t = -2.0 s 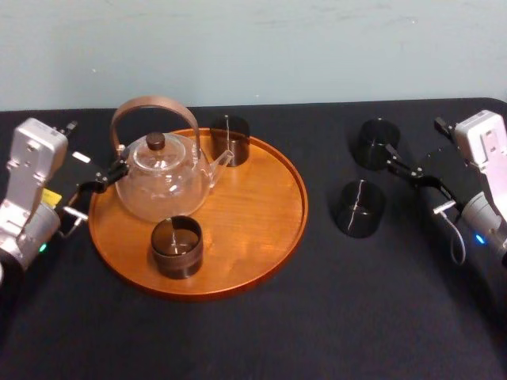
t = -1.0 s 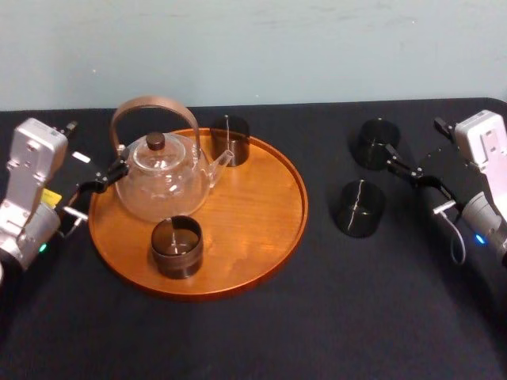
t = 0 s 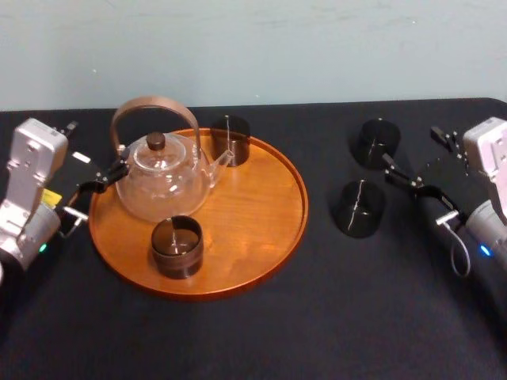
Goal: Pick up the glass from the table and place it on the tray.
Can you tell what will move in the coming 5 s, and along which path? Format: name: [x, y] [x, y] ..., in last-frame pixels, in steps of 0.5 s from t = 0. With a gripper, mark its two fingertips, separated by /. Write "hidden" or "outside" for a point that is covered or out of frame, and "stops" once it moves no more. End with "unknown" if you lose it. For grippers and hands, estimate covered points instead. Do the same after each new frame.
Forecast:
robot's right gripper: [388, 161]/[432, 137] [381, 194]/[425, 168] [368, 227]/[409, 199] [360, 233]/[400, 206] [356, 226]/[395, 200] [345, 218]/[382, 193] [338, 215]/[374, 190] stops

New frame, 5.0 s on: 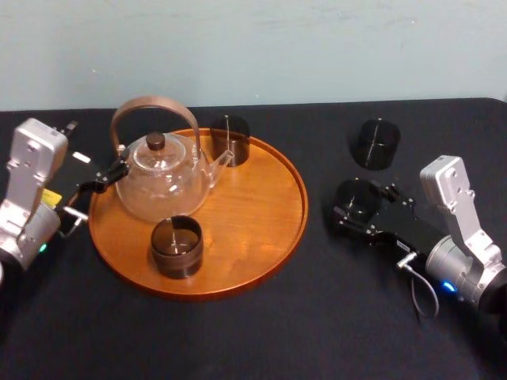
dark tinted glass: [356, 207] [350, 192] [323, 194] [297, 196] [270, 198] [246, 212] [231, 223] [228, 228] [227, 231] stops
robot's right gripper: [338, 212]/[372, 190] [331, 199]/[366, 174] [313, 194]/[347, 166] [287, 198]/[320, 169] [251, 210]/[282, 177] [226, 222]/[255, 188] [212, 238]/[240, 203] [211, 244]/[238, 209] [211, 245]/[238, 210] [211, 249]/[241, 211] [219, 251]/[249, 213]

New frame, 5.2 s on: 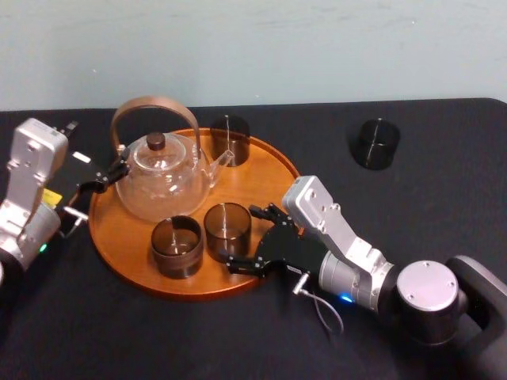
robot's right gripper: [222, 253]/[252, 215] [229, 258]/[259, 221] [242, 260]/[273, 222] [262, 253]/[295, 217] [322, 230]/[358, 202] [372, 195]/[412, 175] [374, 175]/[413, 158] [373, 165]/[412, 150] [371, 157]/[410, 143] [363, 150]/[401, 136] [358, 147]/[395, 132]

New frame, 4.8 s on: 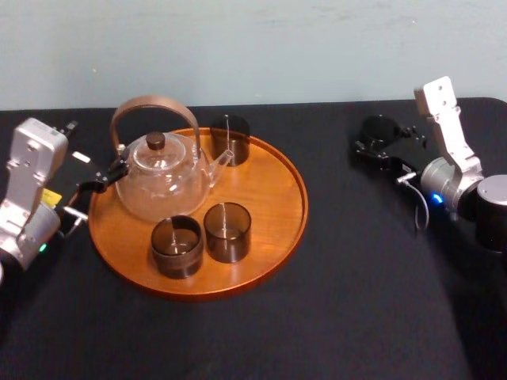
dark tinted glass: [378, 140] [377, 140] [376, 140] [375, 140] [374, 141] [371, 142] [365, 141] [345, 141] [318, 145] [294, 151] [282, 157]
robot's right gripper: [360, 147]/[397, 133] [358, 147]/[395, 132] [356, 146]/[392, 131] [357, 145]/[391, 131] [357, 145]/[391, 131] [354, 148]/[387, 134] [350, 147]/[384, 130] [329, 146]/[363, 126] [301, 153]/[333, 129] [276, 163]/[307, 138] [265, 167]/[295, 142]

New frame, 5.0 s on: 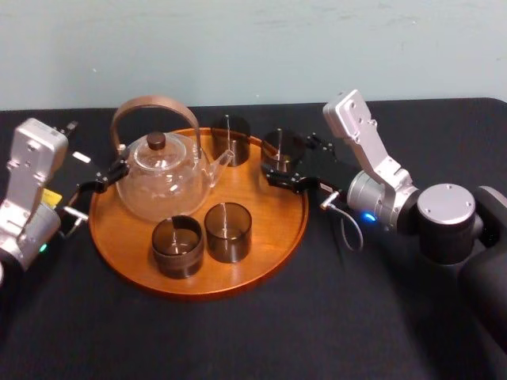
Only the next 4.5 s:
dark tinted glass: [282, 157] [270, 164] [263, 174] [262, 178] stops
robot's right gripper: [265, 167]/[295, 142] [254, 174]/[283, 149] [247, 185]/[275, 159] [247, 187]/[275, 161] [246, 188]/[277, 160] [251, 195]/[282, 167] [266, 208]/[297, 180] [307, 192]/[342, 167] [358, 160]/[400, 141] [357, 161]/[399, 142]

